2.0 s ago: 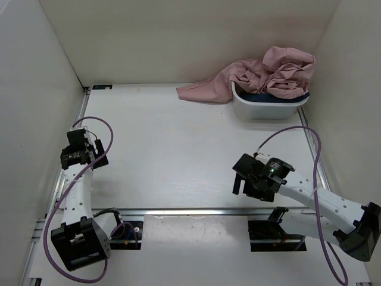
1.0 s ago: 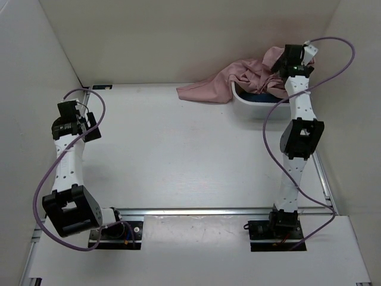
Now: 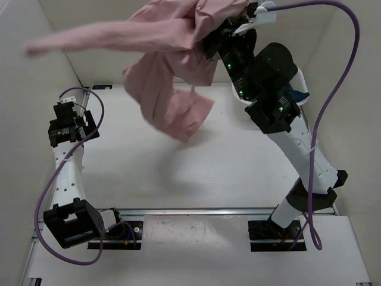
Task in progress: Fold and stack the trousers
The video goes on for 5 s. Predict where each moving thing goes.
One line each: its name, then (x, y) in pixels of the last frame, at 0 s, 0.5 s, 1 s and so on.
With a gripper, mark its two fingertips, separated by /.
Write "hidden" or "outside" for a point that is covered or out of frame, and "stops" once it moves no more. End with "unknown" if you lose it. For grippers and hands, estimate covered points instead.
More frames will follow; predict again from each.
pink trousers: (164, 60) (168, 109) (183, 157) (178, 157) (173, 148) (170, 148) (172, 140) (164, 159) (169, 158) (170, 155) (177, 132)
robot's left gripper: (71, 140)/(92, 133) (69, 140)/(90, 133) (139, 178)/(155, 189) (139, 181)/(139, 181) (116, 138)/(135, 140) (154, 175)/(163, 181) (95, 136)/(95, 136) (85, 191)/(102, 186) (98, 171)/(117, 169) (114, 175)/(114, 175) (61, 123)/(61, 123)
robot's right gripper: (203, 20)/(205, 20) (236, 136)/(257, 141) (237, 132)/(255, 141) (240, 148)/(242, 149) (239, 153)/(239, 153) (240, 153)/(240, 153) (269, 133)/(269, 133) (273, 163)/(273, 163) (282, 154)/(282, 154) (281, 144)/(281, 144) (298, 118)/(298, 118)

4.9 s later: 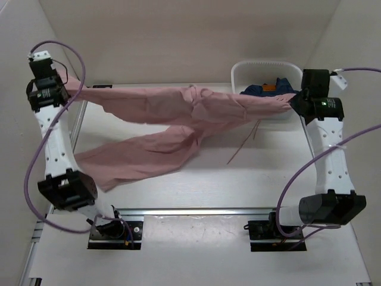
pink trousers: (170, 126) (193, 146) (190, 148) (187, 150) (186, 162) (185, 173) (185, 178) (184, 178) (181, 173) (177, 163) (176, 176)
robot's left gripper: (58, 97)/(58, 97) (71, 203)/(92, 195) (69, 180)/(88, 172) (78, 184)/(78, 184) (63, 206)/(74, 199) (55, 162)/(75, 154) (99, 160)/(117, 156) (135, 148)/(152, 150) (140, 137)/(140, 137) (144, 160)/(144, 161) (137, 162)/(155, 169)
robot's right gripper: (297, 104)/(297, 104) (290, 164)/(290, 164) (289, 163)/(289, 163) (292, 144)/(292, 144) (306, 162)/(316, 182) (287, 139)/(302, 153) (261, 138)/(275, 148) (261, 146)/(263, 148) (265, 137)/(265, 137) (267, 155)/(267, 155) (265, 144)/(278, 153)

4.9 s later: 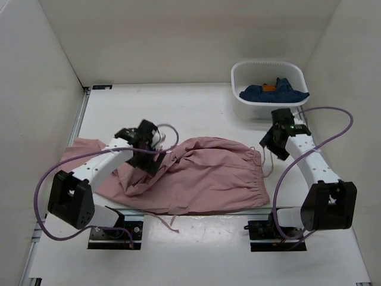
pink trousers: (176, 176) (176, 176) (169, 170) (155, 163) (152, 163) (152, 164) (171, 153) (189, 160) (193, 165) stops
robot's left gripper: (137, 167)/(154, 175) (137, 163)/(154, 169) (129, 139)/(129, 139) (109, 147)/(113, 146) (108, 161)/(120, 158) (103, 164)/(108, 162) (89, 134)/(89, 134) (94, 154)/(94, 154) (96, 181)/(102, 178) (74, 177)/(91, 165) (97, 176)/(99, 174)
robot's right gripper: (265, 147)/(278, 156) (243, 141)/(257, 150) (247, 150)/(247, 150) (273, 150)/(274, 150) (252, 142)/(267, 151) (233, 160)/(237, 162) (262, 148)/(262, 149) (285, 171)/(286, 172) (280, 174)/(293, 189) (276, 193)/(276, 193) (282, 181)/(282, 181)

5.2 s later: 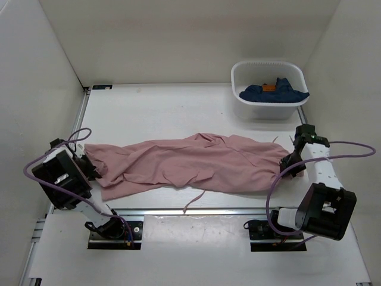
pink trousers: (192, 164) (186, 142) (193, 153) (193, 153) (192, 153) (185, 150) (184, 157) stops
robot's left gripper: (101, 177)/(101, 177) (79, 120)/(79, 120) (117, 173)/(117, 173) (107, 154)/(126, 151) (137, 184)/(152, 191) (119, 176)/(124, 176) (97, 173)/(113, 169) (90, 148)/(102, 139) (98, 154)/(109, 150) (89, 156)/(105, 151) (88, 148)/(88, 148)
robot's right gripper: (283, 175)/(283, 175) (289, 119)/(289, 119) (288, 140)/(288, 140) (290, 138)/(297, 149) (289, 144)/(299, 157) (274, 158)/(274, 158) (276, 184)/(279, 190) (276, 183)/(284, 196) (275, 189)/(281, 196) (275, 189)/(281, 196) (285, 171)/(285, 171)

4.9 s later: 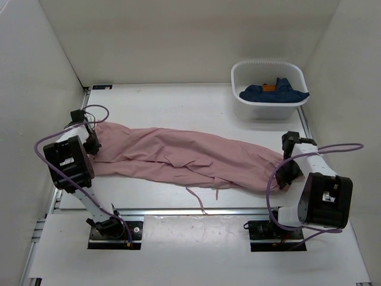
pink trousers: (182, 157) (182, 158) (182, 163) (180, 169) (186, 179) (186, 179) (186, 179) (194, 157) (193, 147) stops
robot's left gripper: (95, 153)/(95, 153) (78, 138)/(78, 138) (77, 163)/(77, 163) (72, 171)/(72, 171) (82, 206)/(82, 206) (63, 207)/(81, 197) (98, 194)/(115, 194) (102, 162)/(116, 163) (84, 146)/(101, 141) (80, 153)/(95, 145) (92, 149)/(93, 148)
robot's right gripper: (282, 187)/(282, 187) (285, 150)/(285, 150) (288, 157)/(288, 157) (292, 155)/(292, 155) (299, 162)/(299, 162) (291, 153)/(305, 162) (267, 155)/(274, 158) (257, 159)/(257, 159) (224, 144)/(240, 143) (191, 150)/(204, 142) (197, 149)/(197, 149)

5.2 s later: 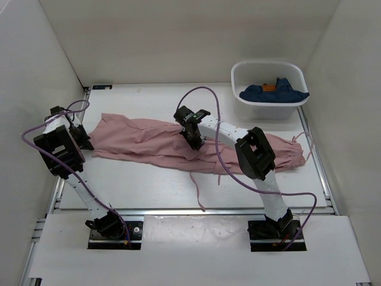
pink trousers: (192, 147) (190, 147) (189, 147) (189, 147) (187, 147) (184, 150) (183, 150) (185, 150) (190, 150) (179, 147) (170, 148)
robot's left gripper: (93, 149)/(93, 149) (86, 140)/(86, 140) (88, 145)/(88, 145) (87, 146)/(87, 146) (77, 138)/(77, 138) (83, 169)/(87, 167) (76, 167)/(84, 163) (75, 170)/(84, 166) (75, 162)/(88, 157) (116, 159)/(126, 159) (118, 158)/(125, 158)
robot's right gripper: (197, 149)/(197, 149) (196, 145)/(205, 140) (204, 156)/(214, 150) (210, 150)/(210, 150) (216, 140)/(216, 140) (216, 164)/(230, 156) (264, 149)/(282, 161) (277, 155)/(284, 163) (296, 159)/(297, 160) (206, 117)/(208, 117) (184, 138)/(185, 138)

